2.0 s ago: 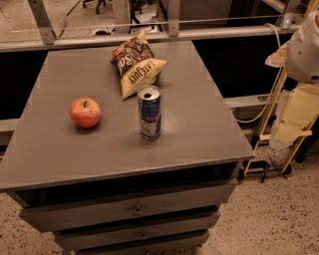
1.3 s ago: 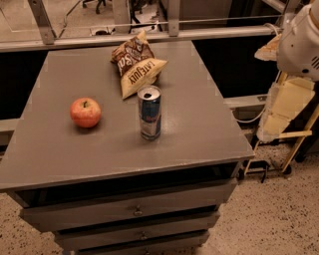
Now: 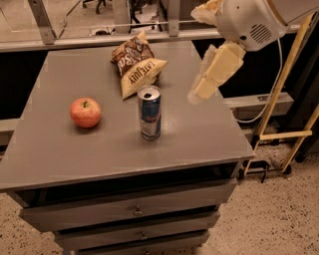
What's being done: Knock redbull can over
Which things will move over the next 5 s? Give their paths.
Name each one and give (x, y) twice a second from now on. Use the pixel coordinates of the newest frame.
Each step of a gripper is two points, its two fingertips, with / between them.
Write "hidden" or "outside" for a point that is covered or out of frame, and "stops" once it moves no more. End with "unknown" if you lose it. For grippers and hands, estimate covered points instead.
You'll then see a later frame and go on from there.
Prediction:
robot gripper: (193, 100)/(192, 13) (170, 111)/(177, 28) (156, 120)/(167, 42) (146, 126)/(159, 54) (137, 133)/(152, 67) (133, 129)/(148, 73) (129, 126)/(145, 79) (136, 117)/(148, 92) (141, 114)/(150, 97) stops

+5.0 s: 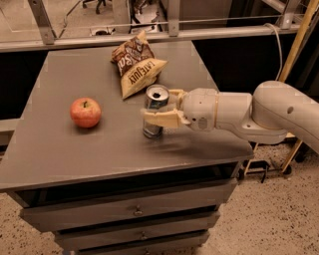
blue and silver Red Bull can: (155, 111) (155, 111) (155, 111) (157, 109) (162, 103) (179, 73) (183, 54) (163, 69) (150, 91) (153, 104) (152, 112)
robot gripper: (142, 114)/(151, 98) (142, 114)/(151, 98) (142, 114)/(151, 98) (144, 112)/(152, 95) (149, 106)/(157, 89) (163, 79)/(169, 64) (169, 64)/(172, 51) (151, 82)/(154, 68) (143, 104)/(145, 88) (146, 118)/(146, 101) (146, 127)/(144, 110)

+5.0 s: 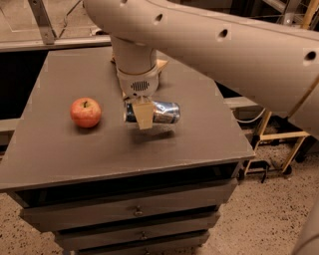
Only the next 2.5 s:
blue and silver Red Bull can: (152, 112) (152, 119) (153, 127) (153, 131) (153, 132) (154, 133)
robot gripper: (146, 127)/(144, 110) (147, 142)/(144, 99) (152, 146)/(152, 83) (157, 144)/(156, 82) (162, 144)/(161, 81) (167, 147)/(167, 82)

